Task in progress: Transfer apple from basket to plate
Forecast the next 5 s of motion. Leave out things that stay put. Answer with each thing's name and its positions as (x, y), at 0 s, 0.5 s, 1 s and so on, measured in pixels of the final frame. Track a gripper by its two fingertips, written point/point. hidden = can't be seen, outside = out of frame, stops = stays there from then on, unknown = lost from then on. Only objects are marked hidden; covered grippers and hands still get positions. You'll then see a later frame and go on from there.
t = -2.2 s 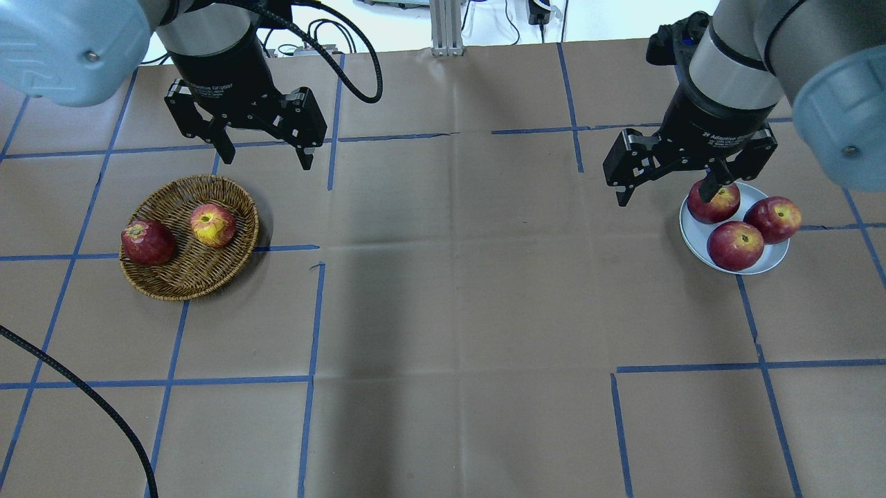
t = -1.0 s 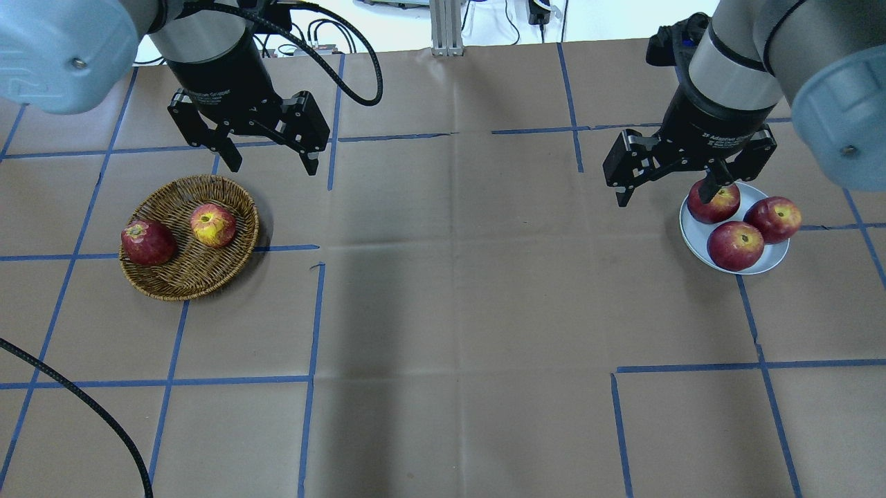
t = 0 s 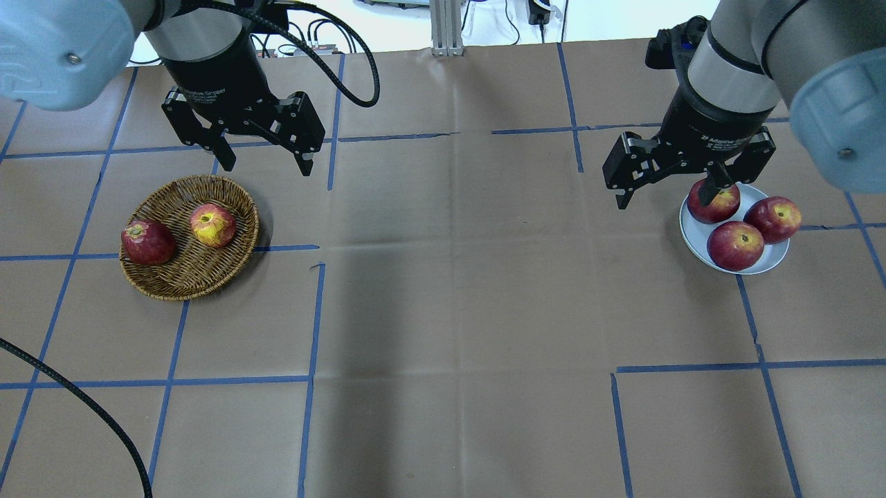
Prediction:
red-yellow apple: (213, 224) (213, 224) (213, 224) (213, 224) (213, 224) (213, 224) (213, 224) (214, 215) (267, 215) (343, 223) (419, 231)
robot's left gripper: (236, 167)/(306, 171) (216, 167)/(284, 170) (208, 180)/(267, 183) (180, 199)/(229, 206) (182, 201)/(226, 210) (189, 221)/(231, 228) (194, 226)/(235, 233) (202, 224)/(231, 228) (241, 197)/(270, 197) (353, 215)/(384, 211) (414, 230)/(443, 228)

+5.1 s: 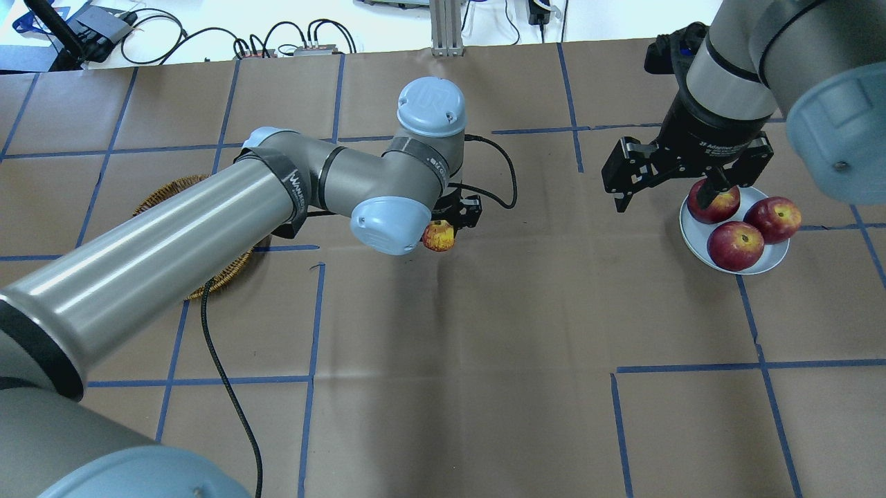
red-yellow apple: (438, 232) (447, 241) stops
robot's left gripper: (421, 234)/(450, 232) (432, 246)/(461, 243) (431, 251)/(472, 247) (421, 219)/(474, 214) (317, 157)/(388, 161) (197, 151)/(275, 157) (186, 151)/(261, 155) stops
robot's right gripper: (622, 205)/(697, 203) (622, 205)/(697, 203) (622, 205)/(697, 203) (622, 205)/(697, 203) (622, 205)/(697, 203) (622, 204)/(697, 202) (621, 192)/(696, 191) (535, 175)/(605, 178) (434, 175)/(493, 180) (423, 199)/(476, 203) (433, 223)/(482, 226)

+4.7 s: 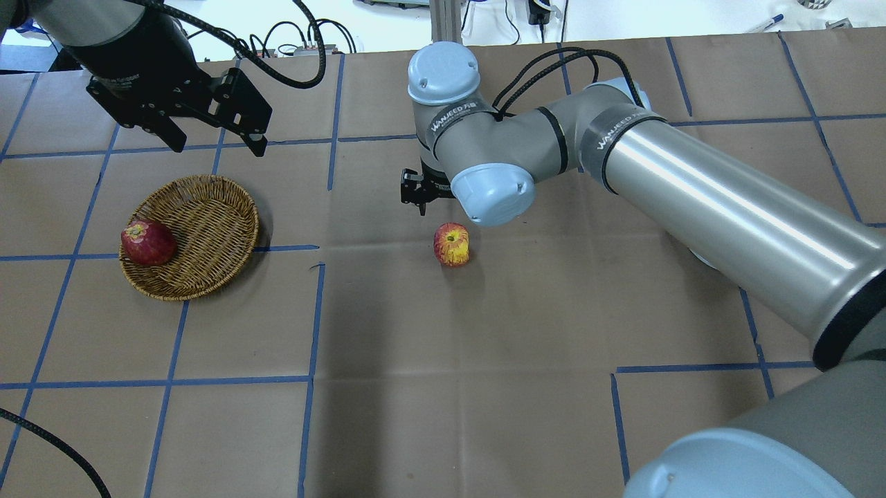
red-yellow apple: (451, 245) (451, 245) (467, 238) (532, 208) (596, 179) (705, 176) (783, 195) (782, 212) (777, 208) (764, 204) (759, 202)
robot's left gripper: (186, 146)/(260, 149) (179, 149)/(253, 151) (176, 152)/(249, 154) (175, 153)/(249, 155) (175, 153)/(249, 155) (176, 154)/(250, 156) (176, 155)/(250, 157) (176, 155)/(249, 157) (178, 161)/(251, 163) stops
robot's right gripper: (428, 209)/(479, 212) (433, 226)/(481, 229) (426, 236)/(471, 238) (437, 228)/(464, 229) (526, 184)/(558, 183) (695, 162)/(728, 157) (766, 198)/(796, 192) (755, 214)/(783, 208) (751, 206)/(778, 200) (740, 202)/(767, 197) (738, 192)/(785, 182)

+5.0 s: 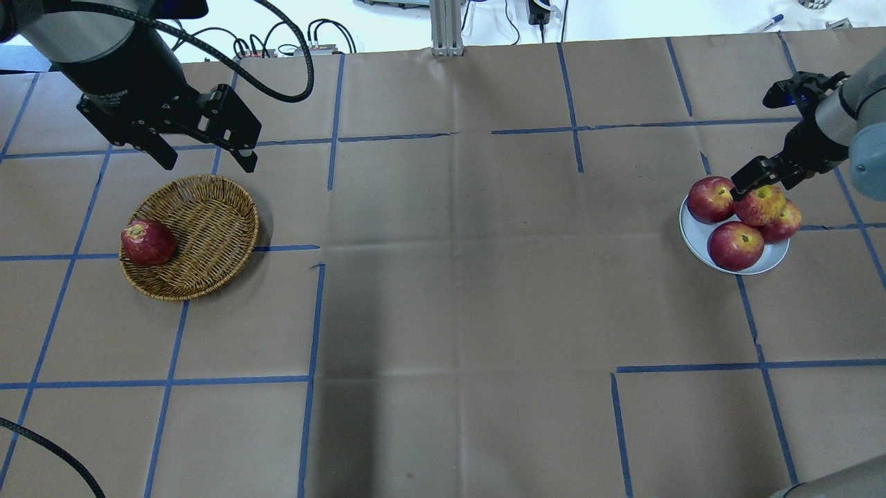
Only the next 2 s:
robot's right gripper: (738, 193)/(785, 183) (728, 168)/(780, 155) (692, 150)/(754, 140) (630, 176)/(703, 167) (628, 195)/(705, 189)

